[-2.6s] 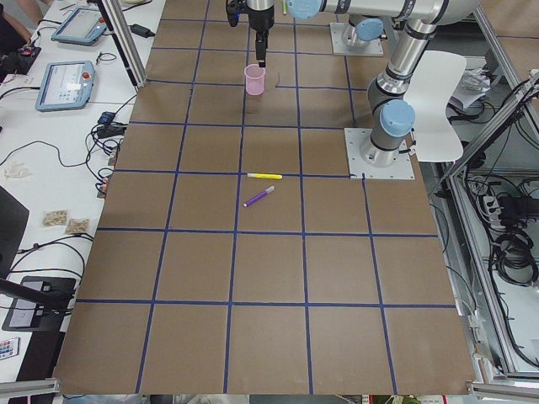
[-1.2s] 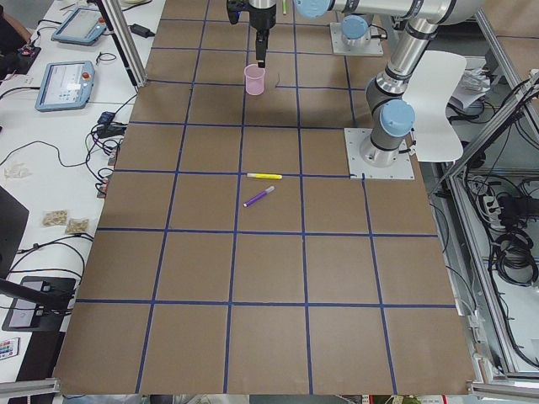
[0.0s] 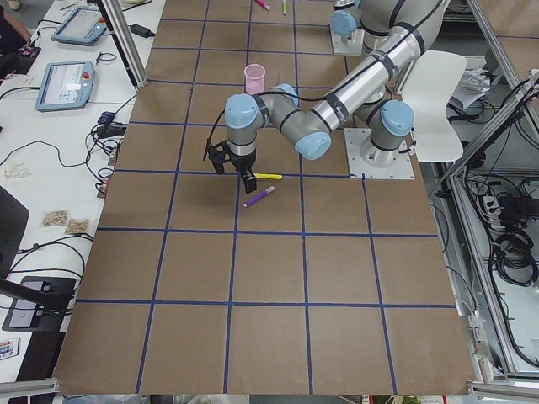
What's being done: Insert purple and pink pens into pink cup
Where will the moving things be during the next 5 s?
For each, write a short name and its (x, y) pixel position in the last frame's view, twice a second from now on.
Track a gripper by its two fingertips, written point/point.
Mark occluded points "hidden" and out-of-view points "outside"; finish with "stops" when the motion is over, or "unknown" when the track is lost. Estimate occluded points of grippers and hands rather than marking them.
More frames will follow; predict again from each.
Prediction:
purple pen: (259, 196) (259, 196) (259, 196) (259, 196) (259, 197) (255, 191) (244, 173) (234, 155) (231, 143) (228, 132) (226, 123)
pink pen: (261, 3) (261, 3) (261, 3) (261, 3) hidden hidden hidden (243, 17) hidden hidden hidden
robot's left gripper: (249, 190)/(240, 170) (250, 204)/(239, 185) (253, 208)/(242, 192) (253, 209)/(245, 196) (252, 208)/(247, 200) (248, 205)/(246, 201) (236, 192)/(234, 189) (222, 161)/(220, 157) (216, 136)/(215, 133) (216, 131)/(214, 128) (215, 127)/(213, 124)
robot's right gripper: outside (250, 1)/outside (254, 4)/(257, 0) (254, 4)/(257, 2) (255, 2)/(256, 1) outside outside (230, 11)/(232, 9) (237, 39)/(239, 37) (241, 50)/(242, 48) (240, 49)/(241, 47)

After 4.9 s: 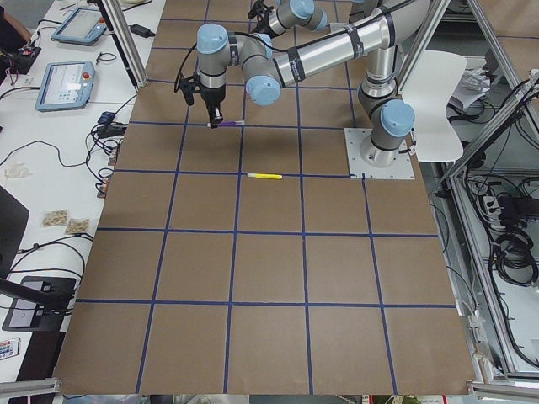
purple pen: (226, 124) (226, 121) (224, 117) (226, 98) (229, 77) (240, 65) (245, 66) (250, 68) (253, 71) (253, 73) (253, 76)
robot's left gripper: (215, 128)/(213, 125) (214, 125)/(213, 122) (213, 120)/(212, 116) (214, 110)/(213, 107) (219, 82)/(218, 80) (234, 68)/(231, 65) (242, 72)/(240, 70) (247, 74)/(244, 72) (250, 73)/(248, 71) (256, 73)/(243, 64) (246, 72)/(235, 61)
robot's right gripper: (240, 49)/(241, 47) (239, 51)/(241, 48) (239, 54)/(241, 51) (231, 48)/(240, 39) (229, 20)/(237, 11) outside outside outside stops

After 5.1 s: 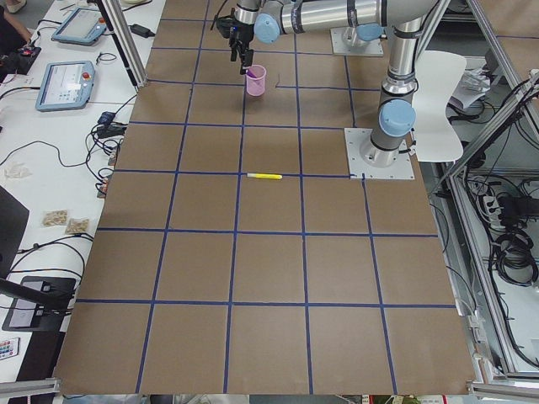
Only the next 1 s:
robot's left gripper: (243, 75)/(234, 63) (239, 78)/(236, 64) (249, 79)/(250, 63)

